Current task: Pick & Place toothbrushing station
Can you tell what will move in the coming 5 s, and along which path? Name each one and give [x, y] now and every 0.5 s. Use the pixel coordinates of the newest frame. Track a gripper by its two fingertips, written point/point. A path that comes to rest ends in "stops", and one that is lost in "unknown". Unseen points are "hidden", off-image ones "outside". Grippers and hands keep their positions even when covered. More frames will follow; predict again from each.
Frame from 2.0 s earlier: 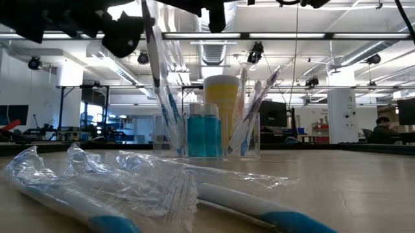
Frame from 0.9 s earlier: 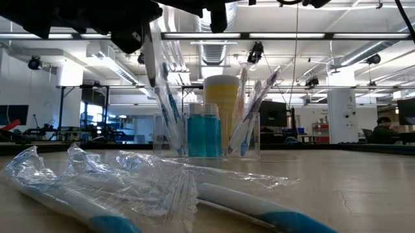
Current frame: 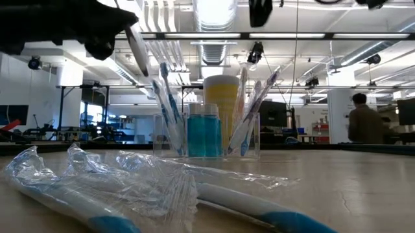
wrapped purple and white toothbrush: [132, 32] [152, 68] [156, 84] [158, 97] [159, 109] [158, 108] [156, 108] [158, 110] stops
robot's left gripper: [135, 15]/[134, 13] [155, 50]/[155, 49] [174, 84]/[175, 83] [177, 96]/[178, 94] [174, 78]/[175, 73] [158, 34]/[157, 29] [122, 24]/[122, 23] [148, 66]/[148, 66] [157, 80]/[157, 80] [157, 49]/[157, 49] [177, 70]/[177, 70]
robot's right gripper: outside [219, 17]/[219, 17] [219, 16]/[219, 17] [219, 16]/[219, 16] [219, 18]/[219, 18] [219, 18]/[219, 18] [219, 16]/[219, 16] [219, 11]/[219, 12] stops

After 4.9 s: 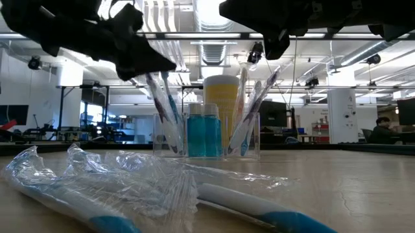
wrapped blue and white toothbrush: [228, 195] [228, 195] [228, 195] [228, 195] [228, 195] [228, 195] [228, 195] [211, 144] [194, 92] [176, 40] [185, 51]
wrapped blue and white toothbrush: [124, 181] [124, 181] [124, 181] [124, 181] [124, 181] [124, 181] [124, 181] [121, 181] [118, 181] stops
robot's left gripper: [175, 64]/[175, 64] [169, 31]/[169, 31] outside [79, 9]/[79, 9] [70, 36]/[70, 36] [71, 34]/[70, 33] [71, 34]/[70, 33] [71, 32]/[71, 32] [71, 30]/[71, 29] [64, 33]/[64, 33] [85, 47]/[83, 46]
robot's right gripper: [218, 10]/[218, 10] [218, 12]/[218, 12] [212, 31]/[212, 31] [192, 2]/[193, 3] [208, 44]/[210, 51] [150, 124]/[175, 144] [125, 167]/[156, 176] [149, 168]/[151, 169] [149, 2]/[149, 2] outside [191, 8]/[191, 8]

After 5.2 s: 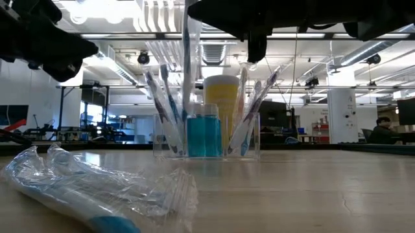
wrapped blue and white toothbrush: [188, 56] [176, 58] [177, 58] [178, 58] [177, 58] [169, 52] [157, 55] [164, 81] [171, 99] [171, 104] [169, 103]
robot's left gripper: [95, 55]/[92, 53] [118, 46]/[107, 32] [159, 42]/[154, 23] [183, 39]/[176, 17] [183, 30]/[178, 17] [171, 16]/[170, 14] [150, 31]/[150, 30] [161, 56]/[161, 55] [173, 88]/[174, 87] [173, 95]/[174, 94] [164, 85]/[166, 79]
robot's right gripper: [190, 12]/[190, 12] [178, 17]/[178, 18] [177, 14]/[177, 14] [177, 17]/[177, 17] [177, 12]/[177, 12] [177, 14]/[177, 14] outside/[181, 1] outside stops

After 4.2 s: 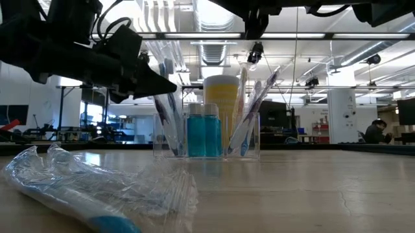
wrapped blue and white toothbrush: [172, 105] [170, 104] [168, 102] [167, 101] [165, 101] stops
robot's left gripper: [174, 95]/[174, 94] [170, 95]/[172, 92] [156, 82]/[157, 76] [143, 14]/[139, 2] [163, 31]/[163, 31] [168, 40]/[168, 40] [146, 8]/[146, 4] outside [79, 20]/[79, 19] [79, 28]/[77, 26] [80, 28]/[78, 27]
robot's right gripper: outside outside outside outside outside outside outside outside outside [41, 44]/[51, 56] [44, 99]/[76, 119]

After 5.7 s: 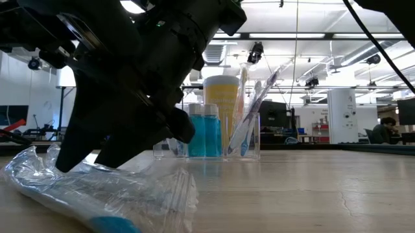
wrapped blue and white toothbrush: [115, 181] [123, 166] [144, 12] [158, 1] [150, 3] [150, 3] [151, 3] [144, 3] [144, 3] [154, 4] [182, 4]
robot's left gripper: [80, 31]/[79, 29] [81, 30]/[79, 29] [72, 25]/[69, 23] [70, 17]/[51, 4] [116, 6]/outside outside outside outside outside outside outside
robot's right gripper: [68, 166]/[95, 174] [95, 162]/[97, 162] outside outside outside outside outside outside outside outside outside

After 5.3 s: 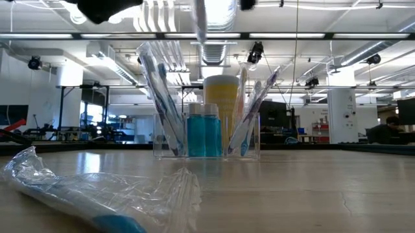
wrapped blue and white toothbrush: [198, 4] [229, 52] [239, 86] [237, 105] [238, 105] [241, 105] stops
robot's left gripper: outside [108, 3]/[106, 0] [104, 1]/[104, 0] [104, 3]/[104, 3] [103, 3]/[103, 3] [103, 4]/[102, 4] outside [82, 1]/outside [80, 6]/[79, 5] [80, 8]/[80, 7] [85, 13]/[85, 12]
robot's right gripper: outside [236, 34]/[236, 34] [232, 70]/[233, 70] [231, 94]/[231, 94] [227, 82]/[233, 86] [227, 42]/[240, 50] [231, 13]/[238, 19] [167, 0]/[167, 1] [86, 42]/[99, 52] [27, 115]/[77, 131] [38, 161]/[88, 167]

